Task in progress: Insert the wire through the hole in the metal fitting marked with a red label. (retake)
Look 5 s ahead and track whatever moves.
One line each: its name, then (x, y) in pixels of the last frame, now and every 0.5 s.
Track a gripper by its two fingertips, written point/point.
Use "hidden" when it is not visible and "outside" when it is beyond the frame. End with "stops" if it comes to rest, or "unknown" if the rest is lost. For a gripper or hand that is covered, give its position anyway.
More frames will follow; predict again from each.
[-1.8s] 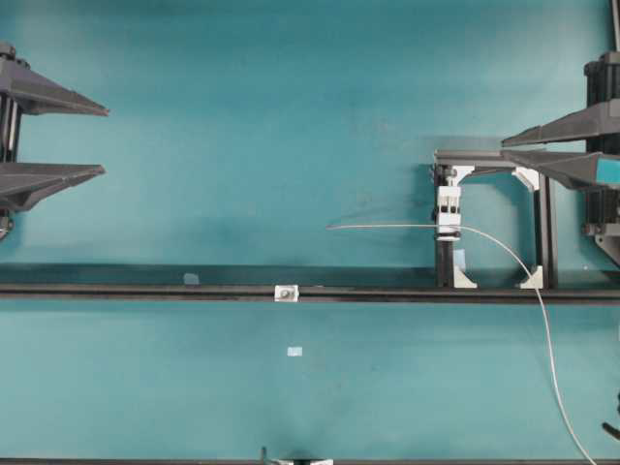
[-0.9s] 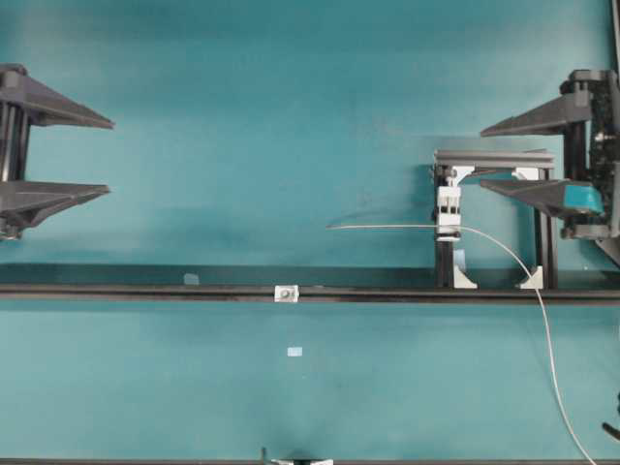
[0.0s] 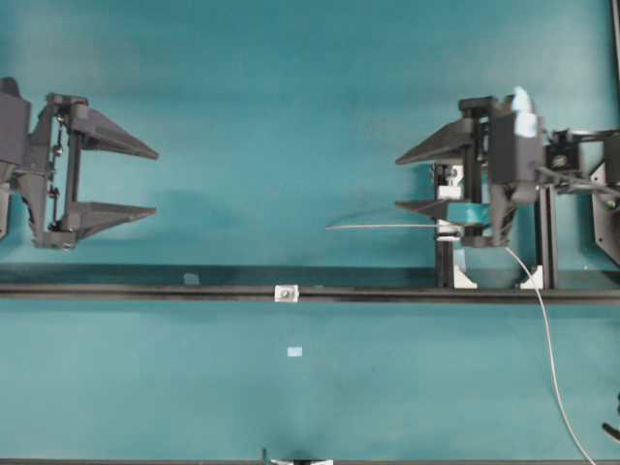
thin white wire: (521, 264) (521, 264) (521, 264) (521, 264) (521, 264) (521, 264) (521, 264) (519, 264) (495, 266) (488, 265) (489, 267)
robot's left gripper: (158, 156)/(154, 217) (177, 166)/(175, 225) (190, 170)/(189, 228) stops
robot's right gripper: (406, 208)/(407, 160) (389, 218)/(391, 173) (385, 229)/(387, 186) (380, 231)/(382, 189) (370, 232)/(373, 191) (369, 232)/(372, 191) (373, 213)/(373, 212) (369, 214)/(369, 212) (363, 208)/(363, 207) (368, 202)/(368, 201) (370, 203)/(370, 202)

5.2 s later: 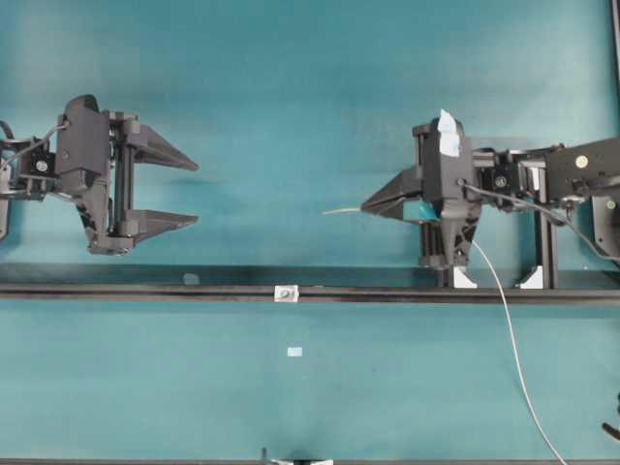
thin white wire: (491, 268) (497, 276) (488, 286) (481, 299) (474, 304) (467, 307) (459, 310) (459, 310) (458, 310) (454, 311) (447, 313)
robot's left gripper: (194, 168)/(194, 224) (215, 188)/(212, 245) (223, 203)/(217, 260) (237, 230)/(227, 287) (244, 236)/(234, 292) (250, 242)/(239, 297) (256, 251)/(243, 306) (255, 255)/(243, 310) (262, 257)/(250, 311) stops
robot's right gripper: (373, 210)/(373, 209) (383, 228)/(383, 226) (382, 248)/(382, 247) (379, 275)/(379, 274) (370, 290)/(370, 288) (357, 295)/(357, 294) (355, 295)/(356, 294) (355, 292)/(355, 291) (354, 293)/(354, 292) (349, 295)/(349, 294) (343, 297)/(343, 296)

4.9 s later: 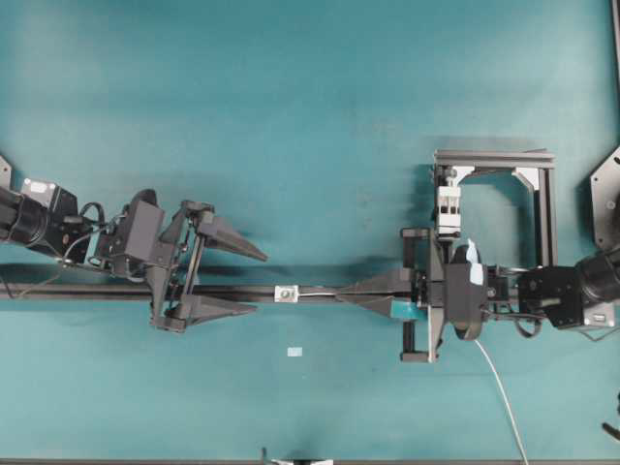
thin white wire: (449, 313) (435, 314) (421, 315) (418, 314) (417, 314) (417, 313) (415, 314) (414, 315) (408, 318) (390, 336) (373, 336)
robot's left gripper: (264, 257)/(252, 311) (267, 258)/(255, 312) (270, 258)/(259, 312) (271, 266)/(263, 306) (270, 279)/(267, 294) (268, 290)/(268, 290) (268, 290)/(268, 290) (268, 290)/(268, 290) (265, 289)/(265, 289) (237, 283)/(237, 283) (195, 272)/(195, 272)
robot's right gripper: (346, 298)/(346, 296) (332, 294)/(332, 293) (316, 294)/(316, 293) (311, 294)/(311, 293) (311, 294)/(311, 293) (311, 294)/(311, 293) (310, 295)/(310, 294) (309, 301)/(310, 287) (317, 314)/(321, 266) stops

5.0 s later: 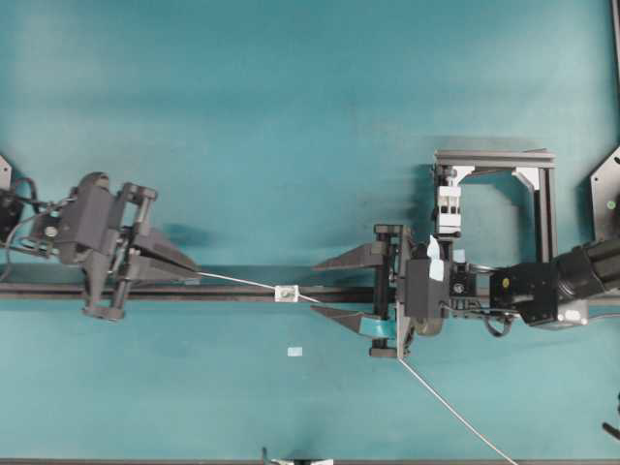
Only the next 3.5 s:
thin white wire: (373, 336) (362, 331) (359, 328) (359, 327) (360, 328) (362, 332) stops
robot's left gripper: (195, 272)/(195, 272) (166, 269)/(166, 269) (156, 273)/(156, 273) (170, 264)/(162, 294) (170, 252)/(158, 304) (171, 228)/(161, 280) (173, 213)/(166, 266) (174, 207)/(168, 260)
robot's right gripper: (318, 316)/(321, 269) (318, 316)/(322, 269) (318, 316)/(322, 269) (318, 316)/(322, 269) (321, 316)/(325, 268) (338, 300)/(342, 252) (353, 277)/(358, 228) (356, 271)/(361, 222)

